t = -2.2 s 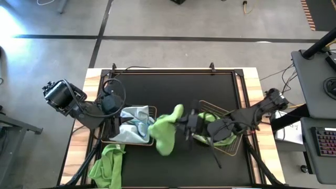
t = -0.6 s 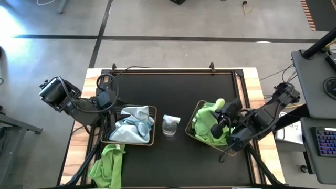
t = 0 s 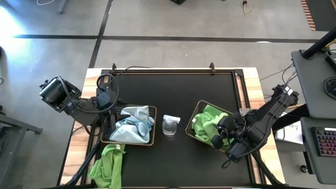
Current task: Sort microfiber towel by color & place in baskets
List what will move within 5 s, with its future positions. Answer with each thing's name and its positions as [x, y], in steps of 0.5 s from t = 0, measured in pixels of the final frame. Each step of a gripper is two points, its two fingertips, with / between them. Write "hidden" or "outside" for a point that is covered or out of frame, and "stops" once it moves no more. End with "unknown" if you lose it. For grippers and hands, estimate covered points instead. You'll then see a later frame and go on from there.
robot's left gripper: [128, 105]/[130, 115] [128, 105]/[130, 115] [128, 105]/[130, 115] [128, 105]/[130, 115] [128, 105]/[130, 116] [128, 105]/[130, 116] [128, 106]/[130, 116] [128, 107]/[130, 117] [122, 139]/[117, 151] [110, 166]/[104, 178] [105, 172]/[102, 183]
robot's right gripper: [214, 125]/[214, 125] [217, 128]/[217, 128] [216, 130]/[216, 130] [214, 132]/[217, 130] [213, 137]/[218, 132] [209, 133]/[214, 127] [218, 132]/[222, 127] [196, 130]/[200, 122] [195, 127]/[198, 119] stops

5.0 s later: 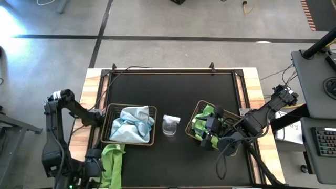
robot's left gripper: [105, 172]/[102, 183] [106, 170]/[105, 180] [105, 165]/[106, 174] [108, 159]/[109, 168] [114, 161]/[114, 170] [114, 167]/[114, 176] [119, 166]/[116, 175] [117, 167]/[114, 175] [117, 169]/[115, 178] [118, 168]/[115, 177] [118, 168]/[112, 175]

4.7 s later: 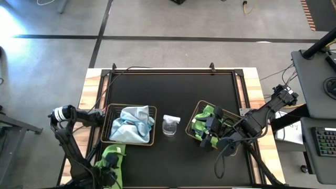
green microfiber towel: [110, 167] [110, 167] [110, 167] [111, 167] [111, 167] [111, 167] [112, 167] [113, 167] [114, 167] [114, 167] [118, 167]
robot's left gripper: [118, 168]/[114, 176] [116, 171]/[109, 176] [113, 171]/[105, 175] [118, 169]/[111, 173] [118, 172]/[110, 177] [119, 171]/[111, 176] [119, 172]/[112, 179] [122, 171]/[117, 178] [124, 168]/[120, 176] [122, 171]/[122, 171] [125, 169]/[125, 169]

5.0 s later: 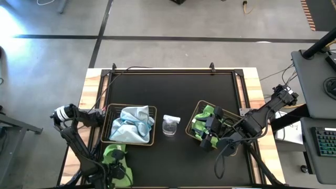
green microfiber towel: [117, 167] [135, 169] [143, 157] [149, 144] [152, 144] [155, 146] [158, 147] [156, 149] [154, 145] [154, 143] [157, 141]
robot's left gripper: [124, 169]/[124, 169] [139, 167]/[139, 167] [143, 146]/[143, 146] [145, 136]/[145, 136] [142, 132]/[142, 132] [152, 143]/[152, 143] [161, 144]/[161, 144] [160, 142]/[160, 142] [150, 130]/[150, 130] [149, 138]/[149, 142] [141, 137]/[142, 146]
robot's right gripper: [193, 127]/[196, 119] [193, 127]/[196, 119] [185, 133]/[188, 125] [167, 140]/[170, 131] [160, 145]/[161, 135] [154, 146]/[155, 136] [154, 145]/[155, 135] [155, 140]/[155, 140] [156, 139]/[156, 139] [157, 138]/[157, 138] [162, 131]/[162, 131]

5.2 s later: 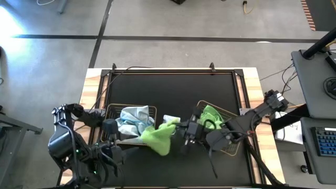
green microfiber towel: [159, 137] [179, 132] [199, 128] [206, 122] [207, 113] [205, 111] [207, 116] [211, 122] [212, 126] stops
robot's left gripper: [138, 136]/[139, 146] [135, 138]/[136, 148] [131, 133]/[132, 143] stops
robot's right gripper: [171, 124]/[171, 124] [203, 107]/[203, 107] [214, 111]/[214, 111] [222, 104]/[222, 104] [219, 92]/[219, 92] [215, 89]/[215, 89] [215, 106]/[215, 106] [224, 113]/[224, 113] [226, 124]/[226, 124] [226, 136]/[226, 136] [223, 135]/[224, 135]

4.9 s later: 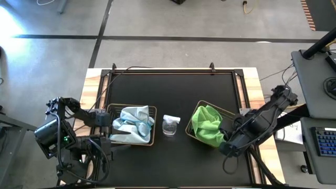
robot's left gripper: [130, 134]/[130, 144] [130, 134]/[130, 144] [130, 134]/[130, 144] [130, 134]/[130, 144] [130, 134]/[130, 144] [130, 134]/[131, 144] [130, 133]/[130, 143] [127, 132]/[127, 142] [117, 128]/[118, 138] [121, 130]/[121, 138] [121, 171]/[118, 180]
robot's right gripper: [224, 137]/[224, 137] [221, 132]/[222, 130] [219, 131]/[221, 126] [214, 122]/[217, 116] [217, 113]/[220, 107] [218, 116]/[220, 110] [201, 107]/[205, 102] [191, 116]/[192, 109] [190, 119]/[192, 112] [188, 120]/[191, 115] [187, 126]/[190, 121]

